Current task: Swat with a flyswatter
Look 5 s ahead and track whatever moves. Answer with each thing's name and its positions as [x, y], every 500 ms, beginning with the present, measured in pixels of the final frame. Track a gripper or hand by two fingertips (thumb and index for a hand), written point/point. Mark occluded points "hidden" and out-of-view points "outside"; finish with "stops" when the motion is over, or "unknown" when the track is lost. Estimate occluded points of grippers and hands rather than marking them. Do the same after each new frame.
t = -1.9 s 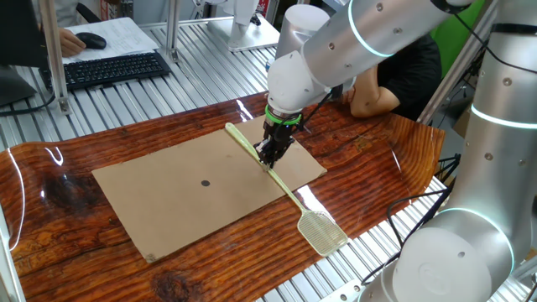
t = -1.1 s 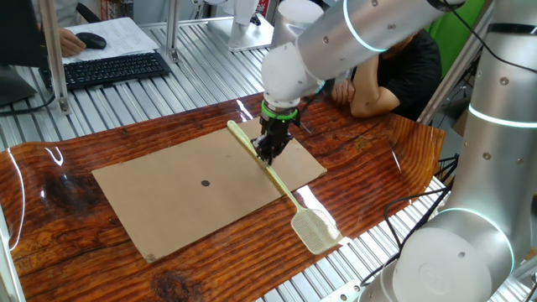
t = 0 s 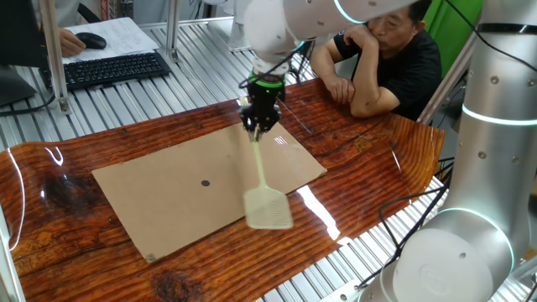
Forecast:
pale green flyswatter: [261, 174] [243, 167] [235, 165] [228, 163] [223, 161] [225, 162] [221, 159] [220, 156] [222, 158] [223, 155] [229, 152]
gripper: [253, 139]/[256, 139] [245, 133]/[248, 134] [242, 130]/[245, 131] [241, 128]/[244, 129] [241, 128]/[244, 129] [242, 127]/[245, 129] [242, 127]/[245, 129] [242, 127]/[245, 129] [242, 127]/[244, 128] [242, 127]/[245, 128] [244, 123]/[247, 124]

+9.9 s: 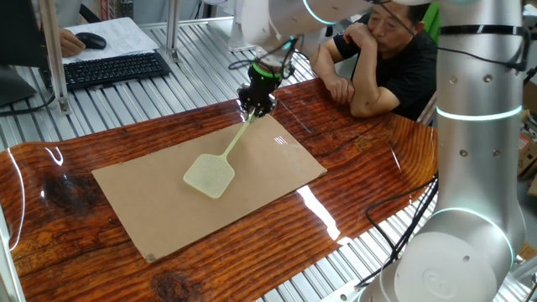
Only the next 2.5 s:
computer operator's hand: [77, 53]/[86, 46] [77, 53]/[86, 46] [77, 53]/[86, 46] [77, 53]/[86, 46] [77, 53]/[86, 46] [100, 46]/[111, 43]

